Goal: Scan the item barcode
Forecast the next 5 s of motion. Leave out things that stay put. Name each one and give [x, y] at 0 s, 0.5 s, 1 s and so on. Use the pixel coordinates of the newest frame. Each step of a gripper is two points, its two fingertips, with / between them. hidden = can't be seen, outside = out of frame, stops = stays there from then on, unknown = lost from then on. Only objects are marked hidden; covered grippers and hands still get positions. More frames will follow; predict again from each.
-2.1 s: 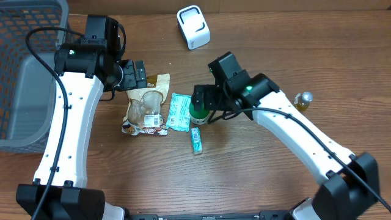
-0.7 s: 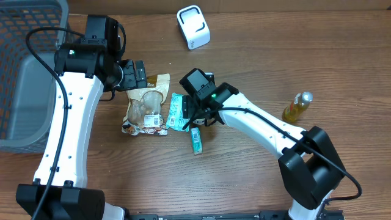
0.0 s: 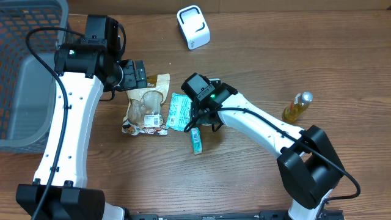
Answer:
robot's right gripper: [201, 116]/[222, 114] [213, 114]/[235, 114] [211, 113]/[240, 114] [211, 100]/[241, 104] [212, 99]/[241, 105] [212, 99]/[241, 106] [210, 100]/[238, 108] [212, 105]/[239, 112] [214, 107]/[239, 113] [211, 111]/[235, 118] [208, 111]/[236, 118]

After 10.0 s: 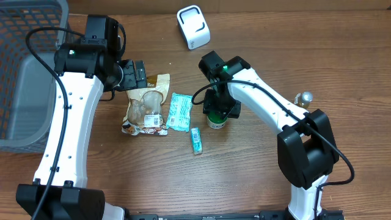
robot's right gripper: [210, 113]/[227, 115] [211, 112]/[228, 114] [213, 109]/[231, 112] [212, 108]/[236, 114] [212, 113]/[235, 117] [214, 113]/[231, 117] [213, 114]/[232, 117] [210, 114]/[234, 117] [208, 114]/[235, 118] [205, 112]/[233, 116] [204, 112]/[232, 117]

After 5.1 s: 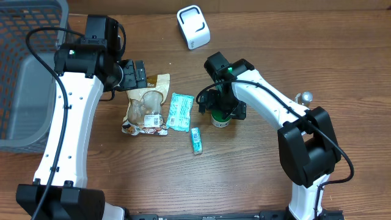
white jar with green lid: [221, 116] [221, 116] [220, 116] [220, 116] [220, 116] [222, 119] [220, 125] [214, 132] stops
robot's right gripper: [204, 112]/[232, 117] [204, 112]/[231, 116] [211, 113]/[231, 117] [209, 113]/[235, 117] [211, 116]/[233, 120] [217, 121]/[234, 126] [210, 126]/[227, 134] [204, 130]/[220, 141] stops

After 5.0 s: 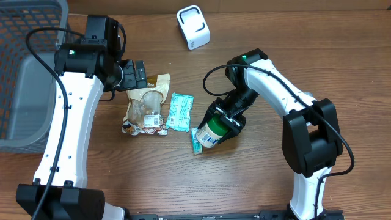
white jar with green lid: [213, 133] [213, 133] [213, 133] [213, 133] [213, 133] [216, 125] [224, 130] [216, 127] [217, 125] [224, 114] [225, 90]
robot's right gripper: [202, 130]/[218, 142] [202, 130]/[218, 142] [202, 130]/[218, 142] [202, 130]/[218, 142] [202, 130]/[218, 142] [204, 124]/[219, 134] [214, 127]/[230, 136] [205, 124]/[219, 138] [202, 121]/[216, 135] [217, 113]/[232, 119] [219, 92]/[234, 97]

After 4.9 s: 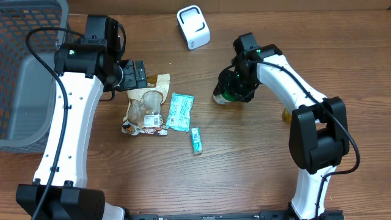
white jar with green lid: [225, 94] [225, 73] hidden hidden hidden [189, 13] [193, 12] hidden hidden hidden [244, 84]
robot's right gripper: [218, 93]/[233, 98] [215, 69]/[232, 73] [195, 30]/[214, 30] [188, 9]/[206, 10] [185, 20]/[201, 20] [186, 15]/[203, 14] [192, 18]/[208, 19] [190, 18]/[206, 18] [190, 21]/[206, 21] [206, 39]/[224, 38] [235, 87]/[253, 86]

